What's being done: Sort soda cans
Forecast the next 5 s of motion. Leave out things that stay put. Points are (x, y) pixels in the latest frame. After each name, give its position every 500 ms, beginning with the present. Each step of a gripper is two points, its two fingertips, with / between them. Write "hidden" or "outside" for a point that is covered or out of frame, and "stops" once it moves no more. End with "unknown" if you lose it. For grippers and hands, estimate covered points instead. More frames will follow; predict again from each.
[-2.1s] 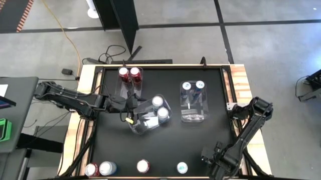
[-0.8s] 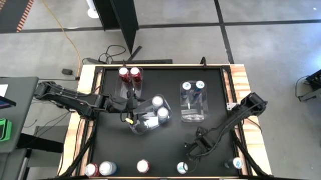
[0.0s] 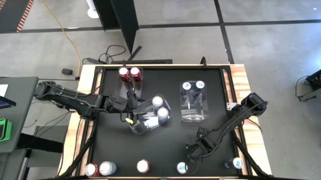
robot's left gripper: (146, 101)/(147, 113) (146, 100)/(147, 112) (137, 96)/(139, 108) (130, 94)/(132, 106) stops
robot's right gripper: (195, 152)/(197, 141) (184, 141)/(186, 129) (158, 115)/(159, 103) (149, 114)/(149, 103) (147, 115)/(147, 105) (145, 117)/(144, 107) (143, 114)/(143, 104) (145, 116)/(145, 106) (144, 116)/(143, 104) (144, 113)/(142, 100) (144, 114)/(142, 100)

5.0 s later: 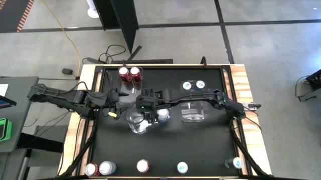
blue soda can with silver top: (108, 168) (108, 168) (108, 168) (108, 168) (108, 168) (108, 168) (108, 168) (108, 168) (108, 168) (109, 166) (114, 158)
robot's left gripper: (129, 95)/(132, 107) (132, 106)/(131, 117) (121, 124)/(121, 136) (106, 147)/(107, 161) (98, 161)/(101, 176) (101, 158)/(103, 173) (100, 157)/(102, 173) (103, 159)/(104, 175) (105, 158)/(106, 173) (108, 157)/(109, 169) (113, 152)/(113, 163)
robot's right gripper: (144, 114)/(142, 100) (154, 123)/(150, 107) (163, 130)/(159, 114) (166, 135)/(160, 119) (167, 136)/(161, 120) (169, 141)/(163, 125) (171, 146)/(165, 129) (170, 145)/(166, 129) (170, 146)/(166, 129) (170, 146)/(166, 129) (173, 146)/(168, 129)

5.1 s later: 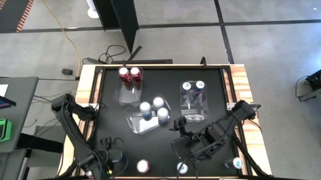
blue soda can with silver top: (115, 156) (135, 132) (147, 117) (152, 118) stops
robot's left gripper: (114, 149)/(114, 161) (135, 122)/(135, 134) (147, 111)/(147, 122) (152, 113)/(151, 123) (154, 114)/(152, 124) (154, 114)/(152, 125) (154, 113)/(151, 126) (154, 110)/(151, 124) (137, 112)/(136, 127) (130, 139)/(127, 157) (141, 155)/(136, 172)
robot's right gripper: (174, 147)/(169, 130) (179, 152)/(175, 135) (181, 155)/(176, 138) stops

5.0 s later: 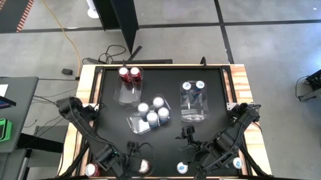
red soda can: (143, 166) (143, 166) (143, 166) (143, 166) (143, 166) (143, 166) hidden hidden (136, 119) (134, 92) (135, 80)
robot's left gripper: (141, 155)/(136, 172) (144, 156)/(139, 173) (145, 158)/(140, 174) (148, 159)/(143, 175) (148, 160)/(144, 173) (148, 159)/(144, 171) (145, 155)/(141, 167) (142, 141)/(139, 154) (135, 109)/(135, 122) (130, 76)/(135, 86) (135, 76)/(140, 83)
robot's right gripper: (179, 156)/(176, 138) (179, 157)/(176, 139) (179, 157)/(176, 139) (179, 156)/(176, 138) (179, 156)/(176, 138) (179, 156)/(176, 138) (179, 156)/(176, 138) (179, 157)/(176, 139) (179, 157)/(176, 139) (180, 157)/(176, 139) (184, 163)/(179, 145)

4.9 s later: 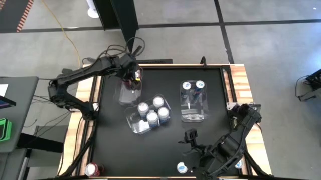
robot's left gripper: (134, 74)/(140, 82) (135, 78)/(139, 85) (136, 77)/(140, 84) (135, 76)/(141, 83) (135, 74)/(141, 81) (132, 71)/(137, 80) (132, 90)/(132, 102) (123, 128)/(118, 141) (99, 149)/(98, 163) (86, 160)/(87, 174) (84, 166)/(85, 179)
robot's right gripper: (183, 161)/(178, 143) (185, 164)/(181, 146) (184, 162)/(179, 144) (183, 161)/(178, 143) (182, 160)/(178, 142) (181, 159)/(177, 141) (178, 156)/(175, 138) (175, 151)/(172, 133) (172, 150)/(170, 131) (167, 149)/(164, 131) (162, 141)/(160, 124)

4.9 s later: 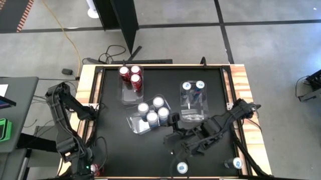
red soda can: (94, 170) (94, 170) (94, 170) (94, 170) (94, 170) hidden hidden (109, 158) (113, 142) (116, 111) (119, 98)
robot's left gripper: (85, 166)/(87, 179) (83, 166)/outside (86, 162)/(86, 176) (86, 162)/(88, 176) (90, 162)/(91, 176) (91, 163)/(91, 177) (95, 162)/(95, 174) (102, 154)/(103, 165) (107, 138)/(108, 149) (110, 107)/(115, 116) (115, 83)/(121, 90)
robot's right gripper: (163, 143)/(160, 125) (162, 140)/(159, 123) (162, 141)/(160, 123) (162, 141)/(160, 123) (162, 141)/(160, 123) (162, 141)/(160, 123) (162, 141)/(160, 123) (163, 142)/(160, 124) (168, 148)/(165, 130) (174, 157)/(169, 139) (178, 159)/(174, 141)

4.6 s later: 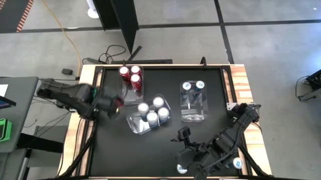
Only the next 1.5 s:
red soda can: (116, 102) (120, 96) (123, 89) (126, 83)
robot's left gripper: (110, 99)/(116, 108) (115, 81)/(122, 88) (121, 79)/(126, 86) (122, 77)/(128, 83)
robot's right gripper: (175, 158)/(171, 140) (180, 160)/(176, 142) (186, 165)/(182, 147) (187, 167)/(183, 148)

